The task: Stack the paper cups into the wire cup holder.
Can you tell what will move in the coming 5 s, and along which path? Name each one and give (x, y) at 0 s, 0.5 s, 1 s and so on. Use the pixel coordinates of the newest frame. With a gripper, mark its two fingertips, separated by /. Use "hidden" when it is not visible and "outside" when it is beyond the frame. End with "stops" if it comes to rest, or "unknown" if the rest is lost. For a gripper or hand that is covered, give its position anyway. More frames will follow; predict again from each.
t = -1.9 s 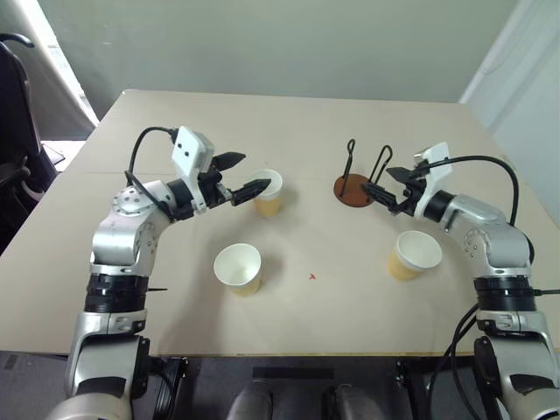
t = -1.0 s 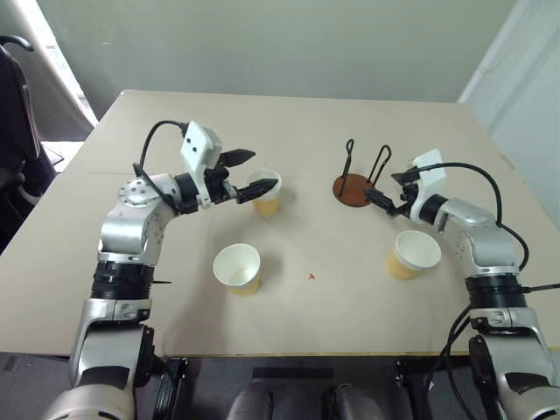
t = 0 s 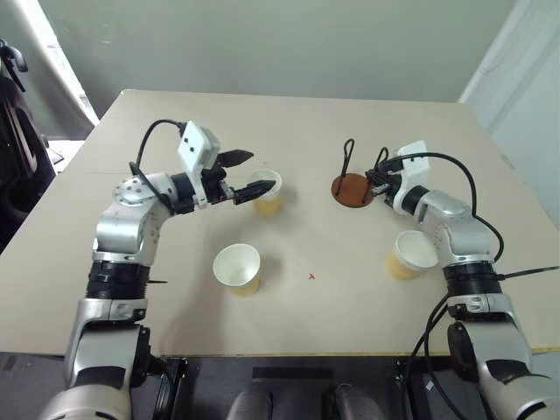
wire cup holder with wooden base: (357, 178) (335, 190) (323, 220) (323, 232) stops
left gripper: (254, 155)/(276, 182) (248, 163)/(266, 194) (246, 166)/(263, 199) (243, 178)/(253, 212) (244, 192)/(246, 229) (244, 194)/(246, 232) (248, 193)/(251, 230) (254, 192)/(257, 229) (266, 193)/(268, 231) stops
right gripper: (371, 170)/(366, 174) (350, 178)/(347, 182) (339, 206)/(335, 211) (339, 218)/(335, 223) (339, 219)/(335, 225) (345, 218)/(333, 237) (357, 207)/(341, 228) (372, 194)/(354, 215) (399, 228)/(388, 257) (408, 242)/(399, 274) (408, 253)/(400, 268)

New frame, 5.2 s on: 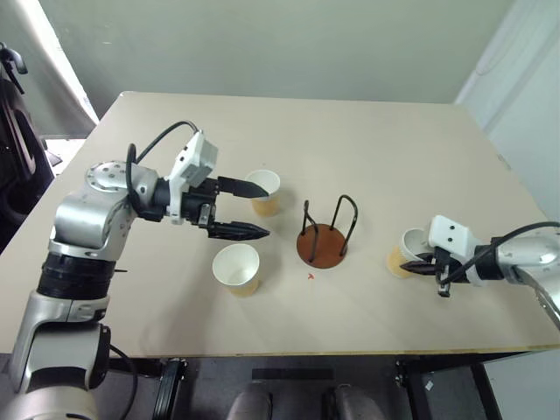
yellow and white paper cup: (413, 253) (394, 192) (358, 172) (353, 192) (330, 228) stops
yellow and white paper cup: (263, 192) (264, 192) (263, 192) (263, 192) (263, 192) (263, 192) (263, 192) (263, 193) (259, 195) (256, 189) (265, 169)
left gripper: (270, 194)/(270, 233) (270, 193)/(270, 232) (270, 192)/(270, 230) (269, 192)/(270, 230) (268, 192)/(270, 229) (261, 182)/(265, 220) (254, 176)/(260, 214) (258, 189)/(259, 227) (260, 193)/(261, 224) (258, 197)/(261, 204) (263, 178)/(269, 186)
right gripper: (408, 257)/(400, 266) (384, 199)/(378, 206) (353, 181)/(346, 187) (349, 203)/(341, 211) (337, 197)/(333, 241) (343, 178)/(331, 216) (356, 166)/(336, 195) (363, 169)/(341, 198) (366, 168)/(344, 197) (369, 171)/(348, 201) (379, 187)/(362, 220)

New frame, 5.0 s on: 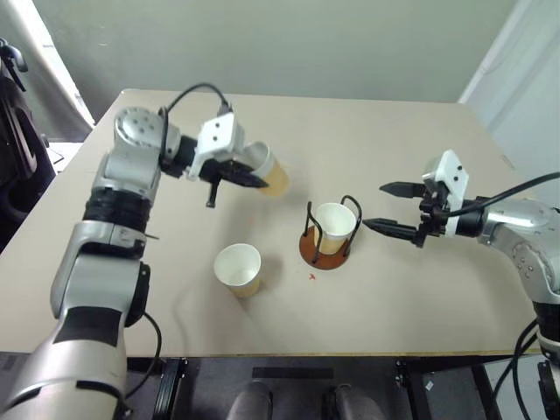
yellow and white paper cup: (333, 228) (335, 228) (337, 228) (339, 229) (340, 229) (339, 229) (337, 229) (335, 228) (329, 228) (322, 228) (322, 228)
yellow and white paper cup: (265, 169) (310, 155) (338, 159) (343, 181) (340, 197) (339, 211) (338, 223) (336, 223) (330, 222) (322, 221) (322, 221)
left gripper: (263, 178)/(269, 186) (306, 165)/(312, 173) (334, 169)/(338, 177) (341, 190)/(342, 198) (337, 205)/(337, 213) (355, 190)/(343, 216) (356, 177)/(336, 217) (284, 171)/(272, 214) (259, 208)/(238, 256) (248, 239)/(221, 289) (232, 257)/(203, 306)
right gripper: (379, 187)/(362, 220) (378, 196)/(363, 231) (399, 190)/(386, 229) (421, 162)/(406, 204) (420, 171)/(404, 213) (419, 173)/(403, 214) (413, 176)/(398, 218) (385, 188)/(373, 229) (376, 197)/(369, 239) (374, 203)/(373, 252) (360, 218)/(369, 270)

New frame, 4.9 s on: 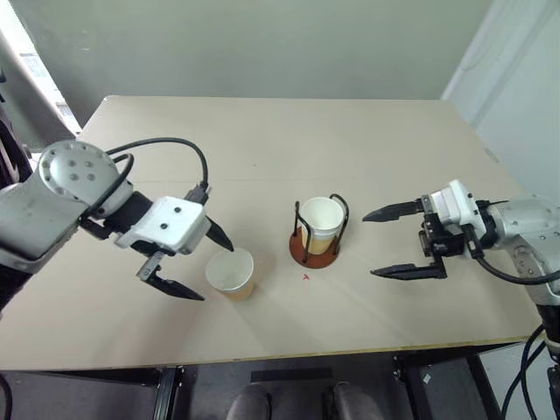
yellow and white paper cup: (231, 274) (232, 272) (234, 269) (245, 253) (293, 189) (319, 174) (331, 185) (324, 176) (322, 185) (327, 197) (329, 216)
left gripper: (234, 251)/(206, 299) (232, 265)/(212, 300) (233, 274)/(223, 291) (243, 266)/(241, 272) (289, 199)/(291, 207) (315, 182)/(318, 191) (327, 192)/(328, 201) (320, 184)/(319, 194) (318, 192)/(317, 202) (327, 193)/(316, 211) (331, 186)/(307, 218)

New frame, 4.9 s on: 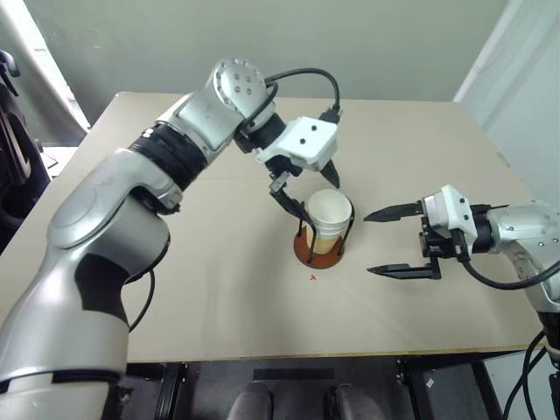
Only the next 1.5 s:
left gripper: (339, 188)/(311, 222) (300, 175)/(293, 202) (261, 162)/(274, 181) (227, 153)/(258, 164)
right gripper: (363, 220)/(367, 270) (383, 208)/(375, 246) (404, 196)/(383, 222) (414, 185)/(382, 196)

